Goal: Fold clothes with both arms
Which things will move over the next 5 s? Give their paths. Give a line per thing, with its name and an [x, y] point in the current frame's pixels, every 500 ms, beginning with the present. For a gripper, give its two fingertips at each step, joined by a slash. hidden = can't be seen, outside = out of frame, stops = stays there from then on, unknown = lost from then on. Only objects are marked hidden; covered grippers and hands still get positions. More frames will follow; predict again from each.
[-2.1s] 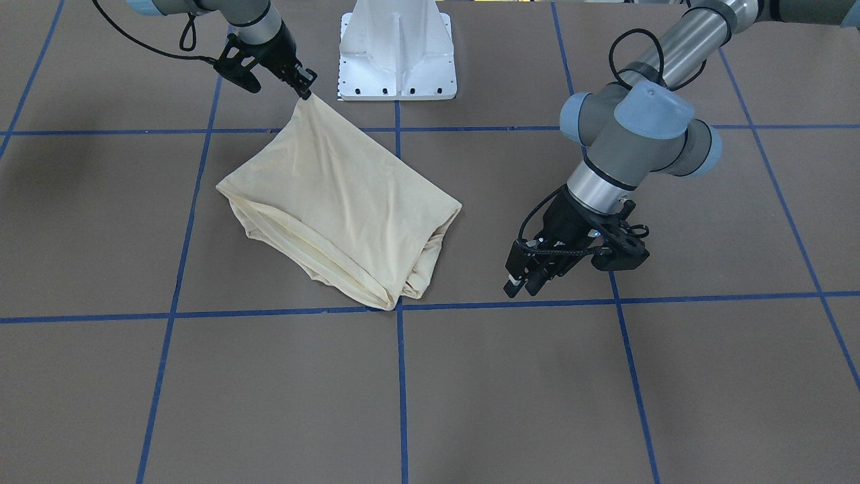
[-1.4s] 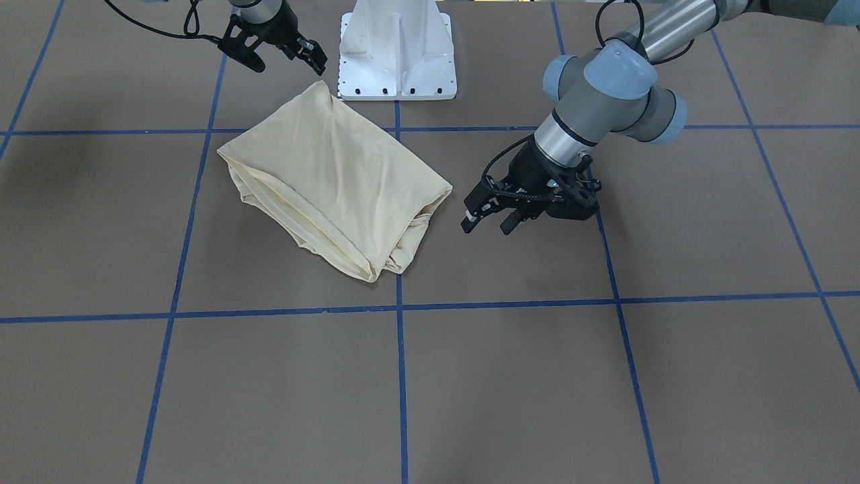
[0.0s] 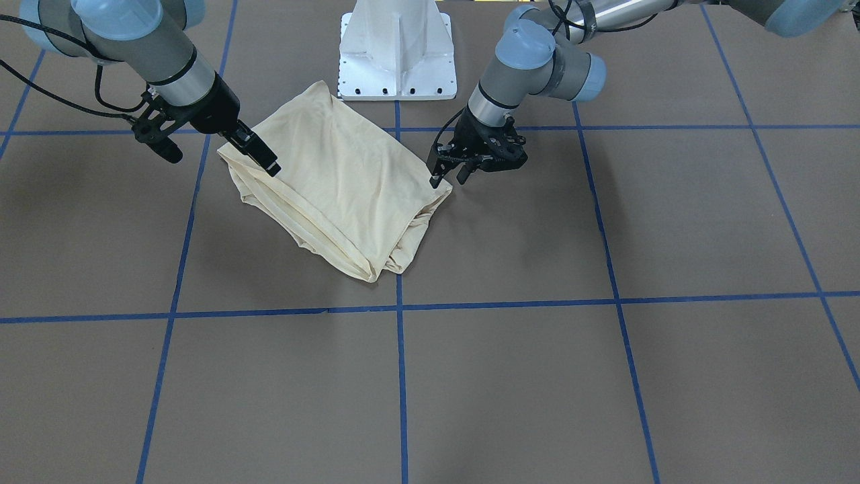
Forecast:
cream folded garment: [335, 184] [340, 187] [345, 190] [356, 198] [385, 224] [413, 249] [427, 262] stops
robot's left gripper: [458, 183]/[433, 186] [453, 192]/[432, 195] [443, 197]/[442, 197] [468, 229]/[467, 229] [512, 315]/[510, 315] [516, 349]/[498, 350] [538, 314]/[503, 313] [545, 301]/[511, 300] stops
robot's right gripper: [276, 173]/[247, 149] [275, 175]/[246, 151] [276, 176]/[247, 152] [276, 177]/[247, 153] [279, 179]/[249, 156] [322, 189]/[291, 169] [354, 181]/[326, 161] [373, 191]/[347, 171] [374, 192]/[349, 173] [373, 192]/[353, 177] [367, 188]/[362, 185]

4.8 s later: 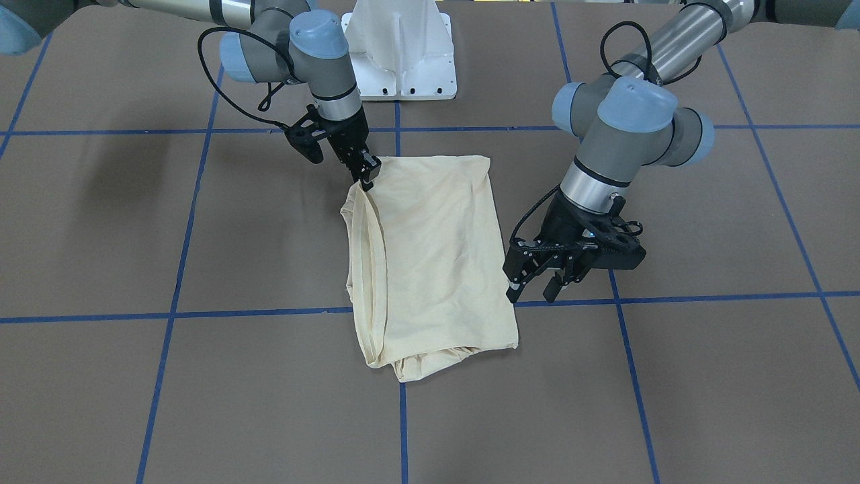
cream folded garment: [427, 262] [427, 262] [426, 260] [423, 258] [421, 255] [421, 255] [421, 255] [420, 253] [412, 228] [403, 204] [402, 207]
robot's left gripper: [546, 300]/[511, 300] [547, 300]/[512, 299] [542, 240]/[509, 240] [511, 174]/[480, 176] [500, 164]/[473, 170] [490, 161]/[468, 169] [481, 151]/[460, 158] [476, 151]/[463, 156] [466, 149]/[466, 149] [457, 95]/[457, 95] [466, 114]/[465, 114]
robot's right gripper: [371, 191]/[357, 180] [365, 185]/[364, 184] [357, 177]/[356, 176] [353, 172]/[353, 172] [353, 172]/[352, 171] [353, 172]/[352, 171] [353, 172]/[352, 171] [352, 172]/[352, 171] [352, 171]/[351, 170] [336, 133]/[335, 132] [334, 149]/[334, 149]

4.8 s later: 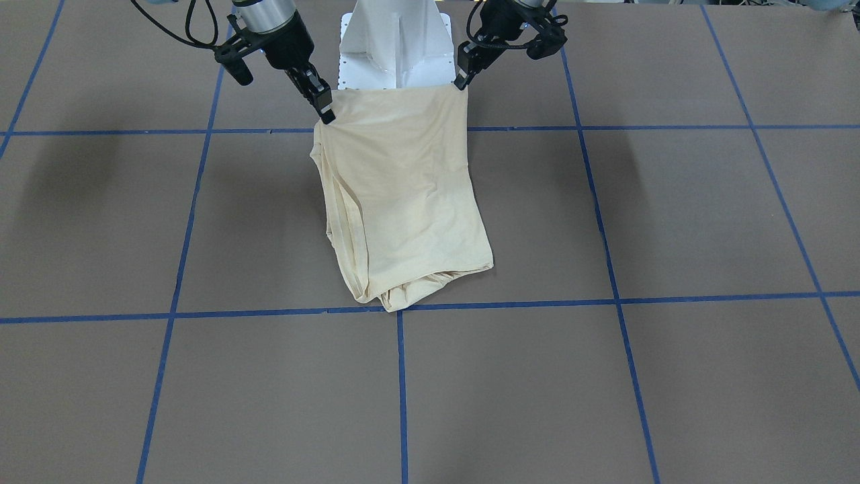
cream folded garment: [400, 198] [403, 223] [407, 248] stops
robot's left gripper: [459, 90]/[458, 90] [479, 178]/[478, 178] [501, 256]/[497, 258] [538, 291]/[511, 303] [552, 275]/[519, 279] [655, 256]/[607, 243] [843, 217]/[786, 192] outside/[857, 185] outside outside outside
robot's right gripper: [331, 124]/[330, 124] [337, 206]/[336, 205] [350, 285]/[349, 284] [338, 363]/[314, 337] [266, 363]/[230, 332] [113, 338]/[67, 323] outside outside outside outside outside

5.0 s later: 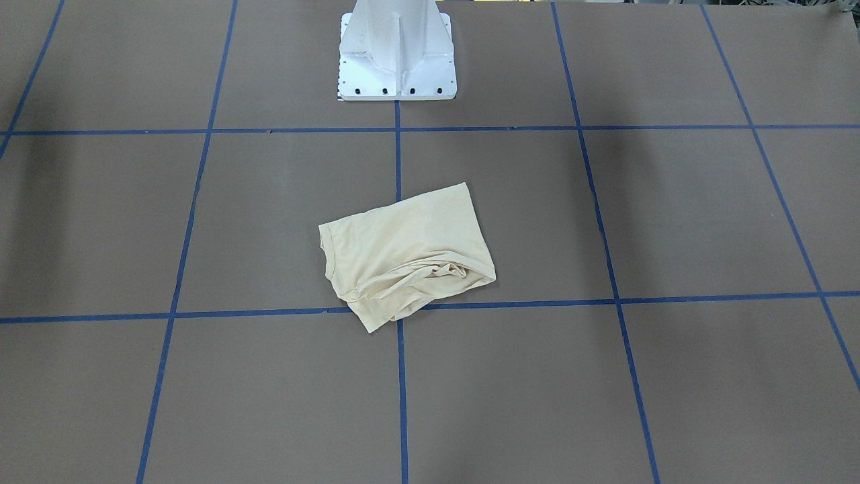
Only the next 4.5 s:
robot's left gripper: outside outside outside outside outside outside outside/[859, 164] outside/[854, 154] outside/[859, 161] outside

